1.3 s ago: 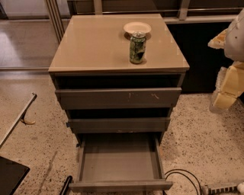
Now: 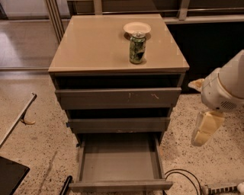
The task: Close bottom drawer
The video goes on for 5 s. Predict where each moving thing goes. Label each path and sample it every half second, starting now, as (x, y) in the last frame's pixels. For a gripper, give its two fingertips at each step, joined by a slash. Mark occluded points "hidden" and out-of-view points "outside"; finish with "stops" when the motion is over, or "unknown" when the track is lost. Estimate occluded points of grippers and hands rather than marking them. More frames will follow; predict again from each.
robot gripper with yellow fingers: (189, 85)/(196, 144) (176, 116)/(179, 169) (165, 137)/(167, 185) (160, 144)/(165, 191) (158, 145)/(163, 193) (162, 158)/(167, 193) (167, 171)/(171, 193) (163, 185)/(169, 193) (162, 193)/(167, 193) (158, 193)/(162, 193) (154, 192)/(158, 193)

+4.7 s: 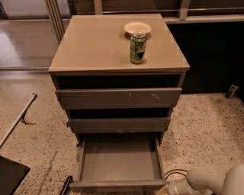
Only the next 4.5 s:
grey drawer: (120, 163) (120, 161) (120, 157) (120, 153) (120, 150) (120, 146) (120, 143) (120, 139) (120, 132) (120, 131)
robot gripper with yellow fingers: (156, 193)/(161, 193) (154, 190)/(158, 193) (154, 184)/(157, 189) (152, 178)/(155, 184) (150, 172)/(153, 178) (148, 167)/(151, 172) (148, 161)/(148, 168) (150, 155)/(147, 169) (153, 146)/(149, 173) (150, 144)/(146, 171)

